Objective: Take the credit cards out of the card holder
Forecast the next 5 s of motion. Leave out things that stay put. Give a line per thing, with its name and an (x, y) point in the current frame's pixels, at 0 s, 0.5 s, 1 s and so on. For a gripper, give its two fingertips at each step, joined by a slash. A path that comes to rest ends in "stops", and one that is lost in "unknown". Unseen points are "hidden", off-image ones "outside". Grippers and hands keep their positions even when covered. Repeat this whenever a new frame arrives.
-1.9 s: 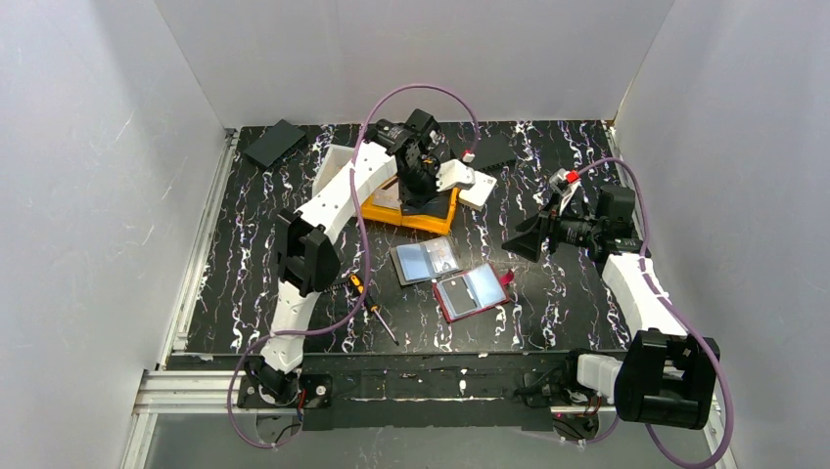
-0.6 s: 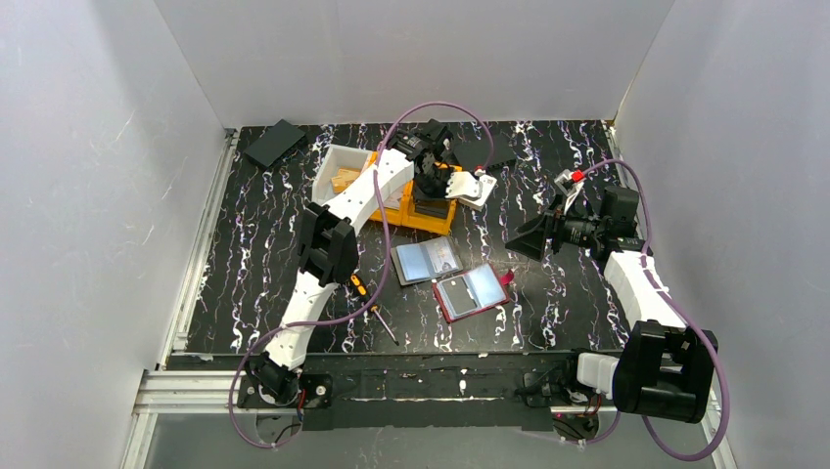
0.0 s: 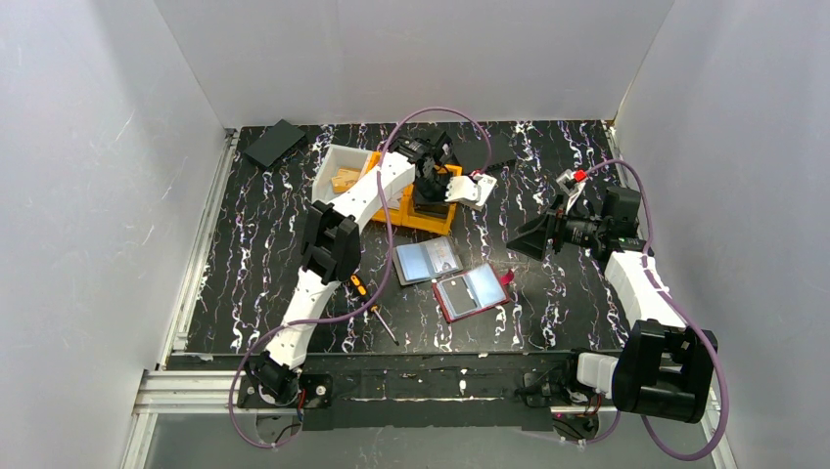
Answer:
left gripper: (425, 209)/(440, 209) (424, 210)/(439, 210) (423, 209)/(437, 206) (420, 215)/(433, 207) (413, 257)/(424, 248) (426, 282)/(436, 274) (440, 304)/(448, 298) (445, 311)/(453, 306) (450, 311)/(458, 306) stops
right gripper: (506, 246)/(519, 229) (507, 245)/(519, 229) (508, 246)/(519, 230) (509, 249)/(521, 232) (511, 254)/(526, 235) (510, 255)/(525, 236) (509, 256)/(524, 237) (489, 270)/(498, 258) (477, 281)/(486, 275) (473, 286)/(483, 282) (472, 288)/(483, 286)

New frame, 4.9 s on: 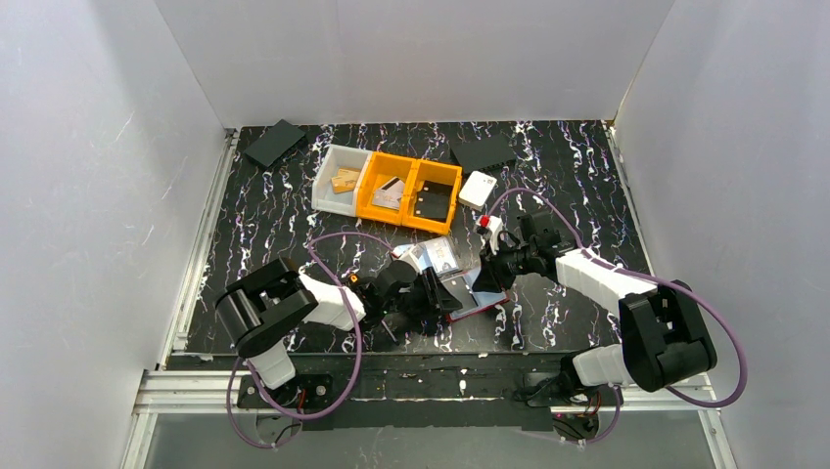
left gripper: (454, 311)/(463, 306) (455, 310)/(464, 303) (458, 308)/(467, 301) (459, 305)/(468, 297) (461, 302)/(470, 294) (462, 299)/(473, 290) (449, 295)/(458, 287) (422, 296)/(435, 284) (413, 302)/(428, 289) (422, 304)/(435, 295) (430, 303)/(441, 294)
right gripper: (472, 288)/(482, 285) (472, 290)/(484, 289) (473, 292)/(488, 293) (477, 295)/(495, 300) (484, 298)/(502, 305) (492, 302)/(508, 311) (484, 304)/(494, 313) (476, 305)/(486, 312) stops

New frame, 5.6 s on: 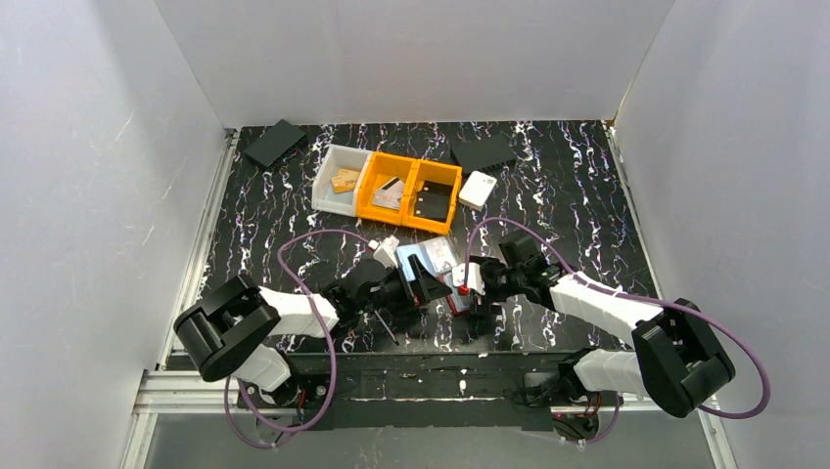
left gripper: (441, 299)/(453, 290) (445, 297)/(456, 288) (449, 295)/(459, 286) (449, 293)/(458, 283) (449, 291)/(458, 281) (449, 291)/(458, 281) (450, 292)/(459, 280) (452, 291)/(460, 279) stops

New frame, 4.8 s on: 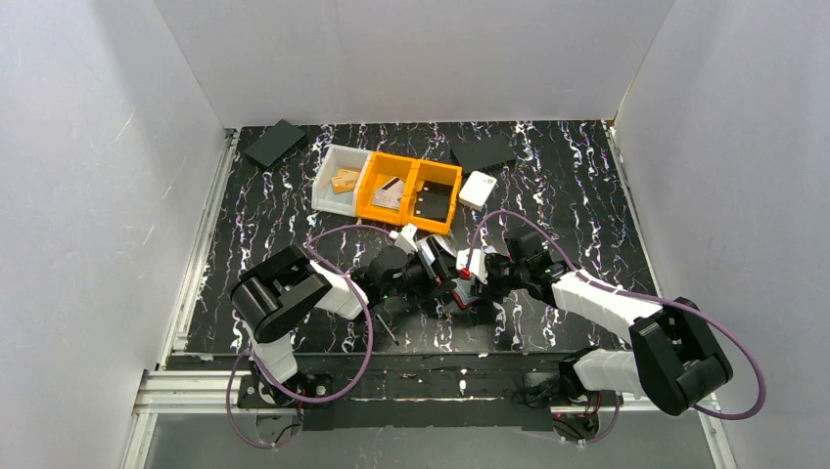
left gripper: (453, 288)/(460, 275) (453, 284)/(462, 271) (454, 275)/(465, 265) (453, 269)/(465, 260) (453, 265)/(464, 257) (454, 266)/(464, 261) (456, 268)/(464, 263) (454, 271)/(460, 266) (455, 269)/(462, 266) (459, 266)/(465, 262) (460, 264)/(467, 259)
right gripper: (472, 291)/(484, 298) (472, 286)/(484, 293) (473, 271)/(485, 278) (471, 273)/(483, 278) (469, 276)/(481, 280) (469, 276)/(481, 280) (469, 276)/(481, 280) (470, 276)/(481, 280) (471, 277)/(486, 281) (471, 279)/(494, 287) (472, 284)/(493, 291)

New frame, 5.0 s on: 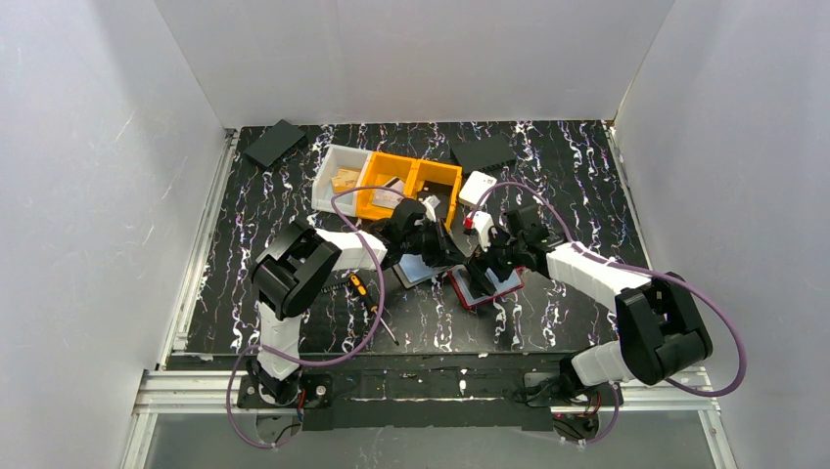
left gripper: (460, 264)/(467, 259) (463, 262)/(471, 255) (458, 266)/(472, 253) (460, 277)/(475, 263) (465, 280)/(475, 269) (467, 282)/(474, 277) (456, 286)/(462, 282) (454, 288)/(460, 284) (456, 285)/(461, 280) (455, 279)/(460, 274) (453, 277)/(459, 272)
right gripper: (472, 284)/(493, 291) (476, 282)/(494, 289) (477, 282)/(495, 289) (477, 282)/(495, 289) (480, 281)/(498, 286) (486, 271)/(506, 277) (477, 275)/(486, 277) (474, 277)/(482, 279) stops

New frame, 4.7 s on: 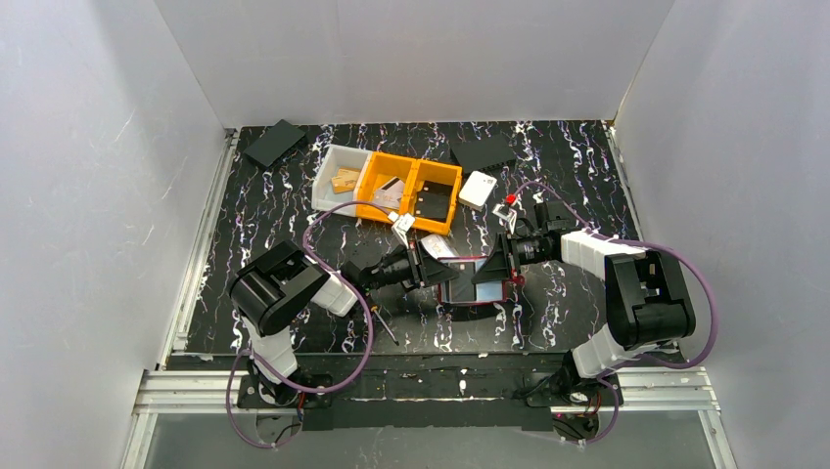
left gripper: (454, 277)/(459, 272) (453, 277)/(458, 271) (453, 276)/(458, 271) (453, 275)/(458, 271) (438, 282)/(445, 276) (431, 287)/(439, 280) (447, 281)/(453, 277) (451, 282)/(456, 278) (449, 284)/(454, 280) (445, 286)/(450, 282) (441, 286)/(446, 282)

